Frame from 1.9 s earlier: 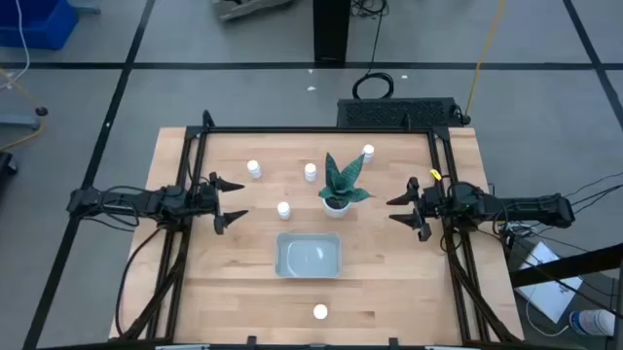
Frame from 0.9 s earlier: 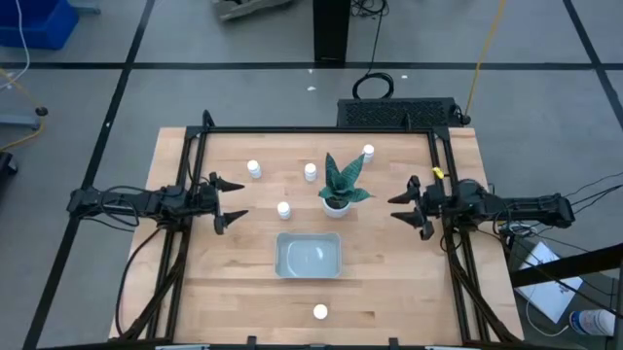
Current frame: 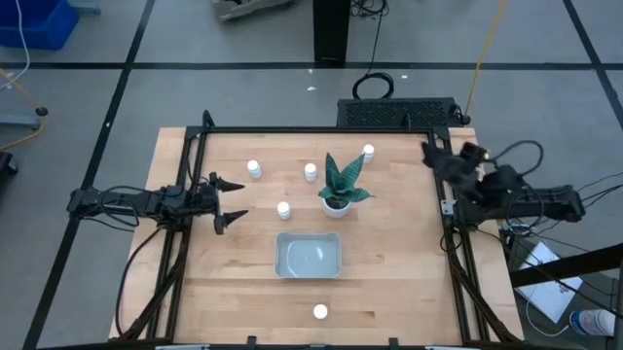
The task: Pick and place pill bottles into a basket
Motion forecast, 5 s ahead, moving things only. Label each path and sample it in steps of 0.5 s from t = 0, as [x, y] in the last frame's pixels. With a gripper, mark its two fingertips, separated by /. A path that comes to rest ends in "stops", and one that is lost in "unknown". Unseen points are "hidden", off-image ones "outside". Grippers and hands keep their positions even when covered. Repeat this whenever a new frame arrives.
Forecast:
white pill bottle: [368, 154] [368, 154] [368, 154] [368, 154] [368, 154] [368, 154] [368, 154] [368, 154] [368, 150] [366, 134] [364, 117]
robot's right gripper: [430, 145]/[422, 141] [382, 94]/[384, 88] [371, 109]/[383, 104] [365, 129]/[382, 121] [366, 150]/[381, 141] [360, 155]/[375, 146] [359, 155]/[373, 146] [361, 153]/[371, 147] [365, 154]/[372, 149] [370, 141]/[377, 137] [375, 116]/[382, 113]

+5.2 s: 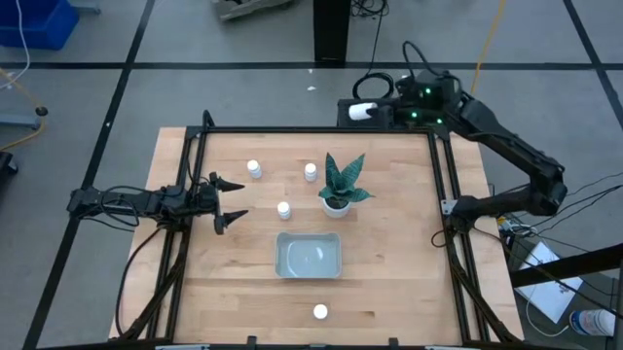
white pill bottle: [363, 111] [346, 141] [328, 172] [329, 212] [330, 253] [325, 252] hidden hidden hidden hidden [329, 250]
robot's right gripper: [367, 109]/[373, 107] [346, 118]/[348, 113] [342, 171]/[339, 162] [343, 236]/[338, 225] [332, 254]/[330, 243] [328, 254]/[326, 244] [324, 251]/[322, 241] [327, 251]/[325, 241] stops

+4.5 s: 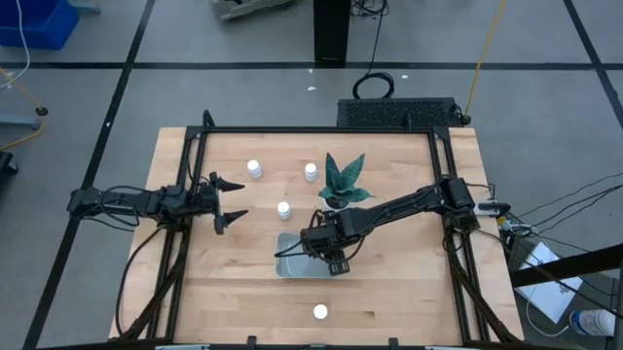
robot's right gripper: [326, 254]/[323, 242] [327, 256]/[323, 240] [330, 260]/[326, 241] [312, 262]/[319, 247] [300, 297]/[313, 294] [291, 322]/[303, 322] [265, 332]/[277, 334] [315, 299]/[328, 298] [310, 299]/[324, 299] [303, 308]/[325, 307] [306, 318]/[327, 317]

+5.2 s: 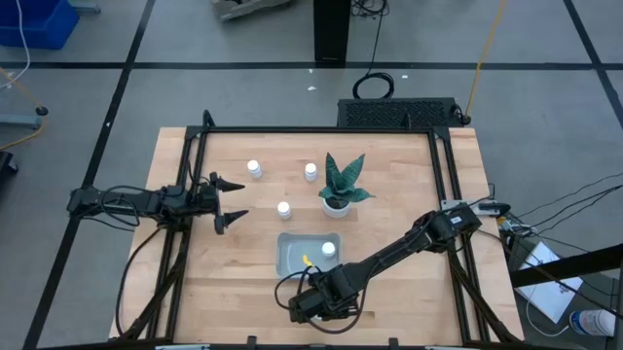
white pill bottle: [320, 312] [319, 312] [318, 312] [318, 312] hidden hidden [324, 238] [327, 252] [330, 260] stops
robot's right gripper: [306, 321]/[327, 319] [309, 317]/[328, 316] [309, 313]/[323, 312] [308, 311]/[319, 310] [299, 271]/[309, 271] [297, 229]/[306, 228] [311, 243]/[321, 241] [320, 262]/[329, 258] stops

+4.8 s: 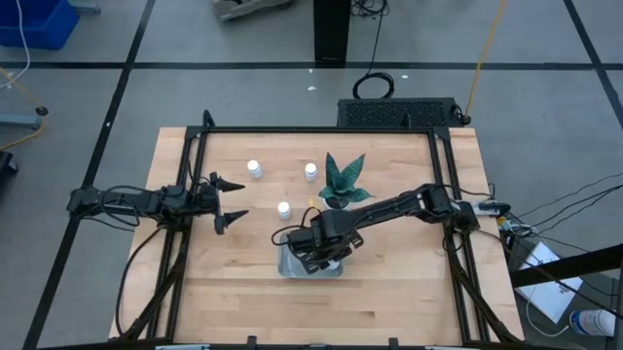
robot's left gripper: [245, 188]/[249, 211] [245, 188]/[249, 211] [245, 188]/[249, 211] [245, 188]/[249, 211] [245, 188]/[249, 211] [245, 188]/[249, 211] [245, 188]/[249, 211] [245, 188]/[249, 211] [244, 183]/[249, 208] [240, 178]/[236, 198] [204, 150]/[183, 161]
robot's right gripper: [329, 264]/[337, 259] [321, 266]/[334, 259] [320, 266]/[332, 260] [311, 246]/[313, 245] [314, 219]/[314, 219] [365, 215]/[365, 215] [391, 213]/[391, 213] [395, 218]/[395, 218] [392, 224]/[392, 224] stops

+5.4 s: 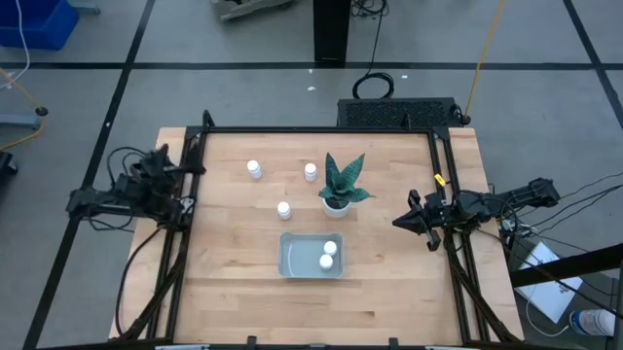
robot's left gripper: [198, 144]/[169, 145] [231, 151]/[233, 158] [257, 171]/[271, 188] [268, 175]/[282, 195] [273, 187]/[285, 208] [276, 192]/[287, 213] [275, 198]/[285, 218] [277, 199]/[288, 218] [279, 200]/[288, 217] [281, 204]/[286, 213] [280, 205]/[284, 213]

